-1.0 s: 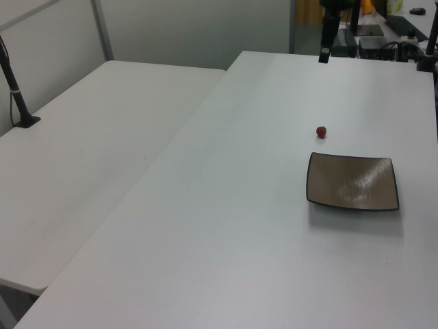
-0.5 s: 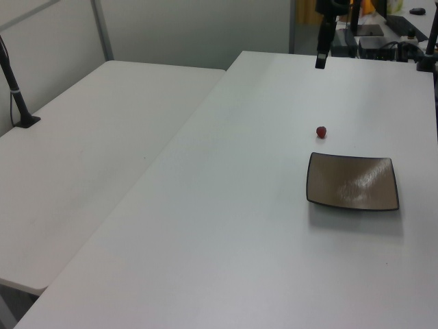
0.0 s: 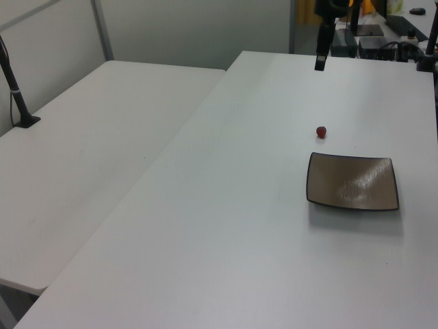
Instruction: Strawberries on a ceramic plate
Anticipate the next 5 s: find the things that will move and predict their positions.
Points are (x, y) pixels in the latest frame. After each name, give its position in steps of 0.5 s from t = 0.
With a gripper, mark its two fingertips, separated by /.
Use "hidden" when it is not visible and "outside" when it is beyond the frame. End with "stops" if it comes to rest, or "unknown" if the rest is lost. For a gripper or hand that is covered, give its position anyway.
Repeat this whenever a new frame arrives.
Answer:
red strawberry: (321, 132) (321, 132) (321, 132) (321, 132) (321, 132) (321, 132) (321, 132) (324, 129) (335, 112) (351, 99) (351, 129)
gripper: (322, 60)/(319, 71) (320, 67)/(323, 78) (322, 68)/(328, 80) (329, 85)/(334, 97) (326, 107)/(330, 120) (321, 122)/(325, 136) (319, 129)/(322, 138) (323, 130)/(325, 135) (334, 113)/(338, 117) (350, 100)/(354, 105) (352, 130)/(355, 136)

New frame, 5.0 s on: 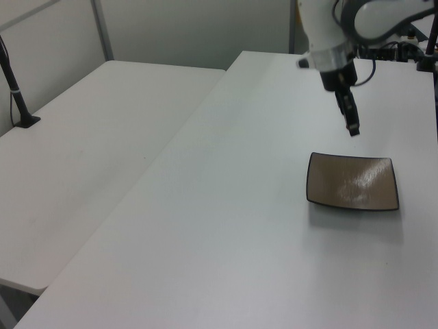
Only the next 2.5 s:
red strawberry: (352, 127) (345, 160) (347, 181) (357, 188) stops
gripper: (352, 128)/(355, 134) (341, 167)/(342, 174) (346, 177)/(347, 186) (329, 150)/(331, 168) (329, 81)/(323, 95) (334, 50)/(326, 61)

